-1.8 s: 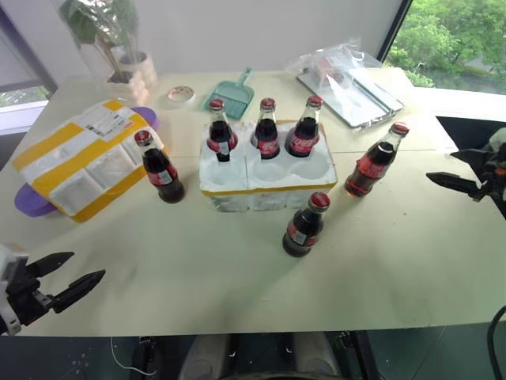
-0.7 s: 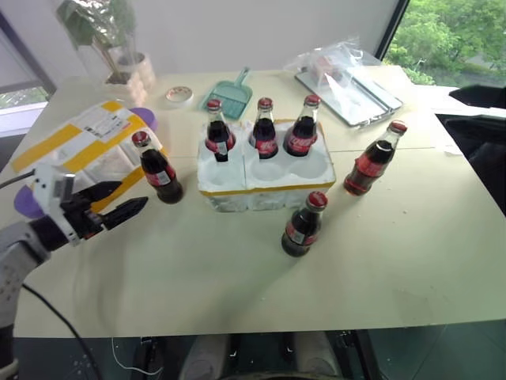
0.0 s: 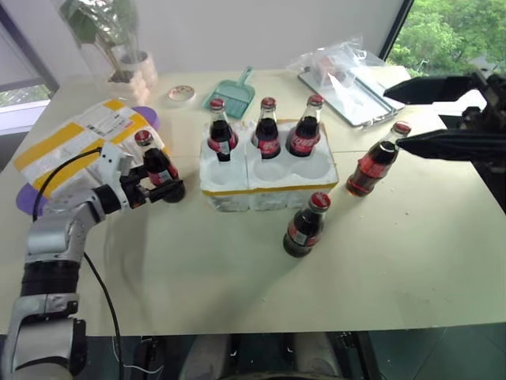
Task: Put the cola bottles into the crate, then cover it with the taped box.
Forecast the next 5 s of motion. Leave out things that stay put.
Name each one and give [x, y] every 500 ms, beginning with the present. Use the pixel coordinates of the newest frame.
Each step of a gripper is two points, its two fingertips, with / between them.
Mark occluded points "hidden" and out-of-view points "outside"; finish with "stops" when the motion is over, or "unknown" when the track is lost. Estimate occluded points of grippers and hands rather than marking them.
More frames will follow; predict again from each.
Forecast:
glass cola bottle: [161, 170] [160, 169] [185, 139] [212, 130] [226, 152] [227, 159] stops
glass cola bottle: [306, 226] [306, 226] [306, 226] [306, 226] [306, 226] [306, 226] [306, 226] [306, 226] [306, 220] [293, 192] [279, 165]
left gripper: [162, 165]/[183, 182] [165, 164]/[183, 179] [197, 141]/[212, 158] [225, 135]/[237, 156] [229, 152]/[237, 175] [190, 142]/[195, 173] [186, 167]/[187, 204] [199, 195]/[199, 236] [202, 190]/[203, 231] [198, 176]/[203, 215] [194, 162]/[204, 199]
right gripper: [383, 94]/[395, 142] [370, 107]/[378, 156] [363, 124]/[369, 169] [362, 134]/[364, 177] [367, 136]/[366, 179] [384, 142]/[381, 183] [363, 183]/[355, 220] [323, 218]/[310, 250] [298, 206]/[282, 234] [284, 182]/[269, 208] [270, 159]/[257, 181]

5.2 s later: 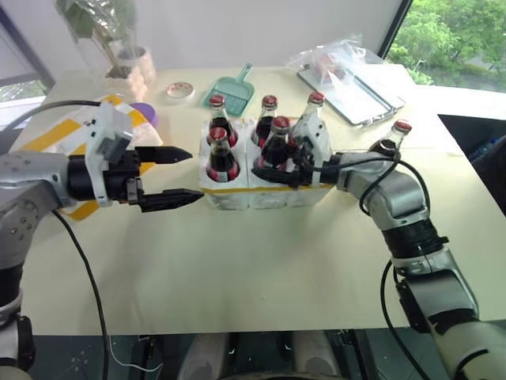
glass cola bottle: [376, 162] [376, 162] [376, 162] [376, 162] [380, 162] [394, 126] [360, 120] [310, 155] [311, 159] [316, 159] [316, 159]
left gripper: [193, 156]/[204, 193] [199, 155]/[210, 192] [208, 151]/[215, 188] [208, 154]/[215, 189] [208, 155]/[216, 192] [206, 151]/[214, 188] [202, 152]/[212, 188] [199, 153]/[210, 189] [177, 148]/[192, 184] [40, 192]/[63, 206] [46, 192]/[62, 208]
right gripper: [265, 150]/[251, 170] [300, 155]/[284, 179] [397, 173]/[367, 188] [406, 168]/[378, 172] [379, 157]/[351, 167] [386, 127]/[363, 133] [351, 113]/[332, 125] [300, 148]/[287, 169] [334, 122]/[320, 150] [352, 129]/[351, 165] [343, 131]/[348, 170]

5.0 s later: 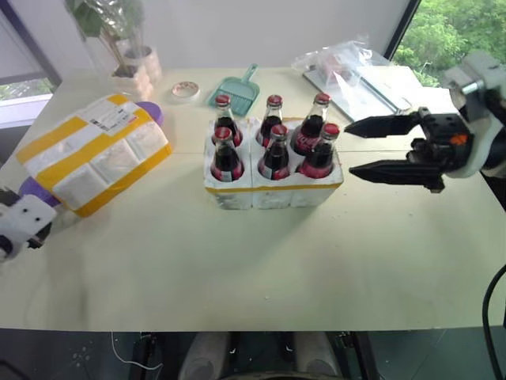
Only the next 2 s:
white foam box with yellow tape: [91, 159] [94, 152] [96, 137] [179, 58] [278, 84]
left gripper: [46, 192]/[62, 208] [46, 186]/[58, 201] [38, 162]/[50, 178] [94, 69]/[103, 89] [185, 81]/[188, 100]
right gripper: [343, 131]/[348, 170] [347, 131]/[351, 172] [354, 135]/[356, 177] [356, 142]/[355, 181] [357, 144]/[353, 182]

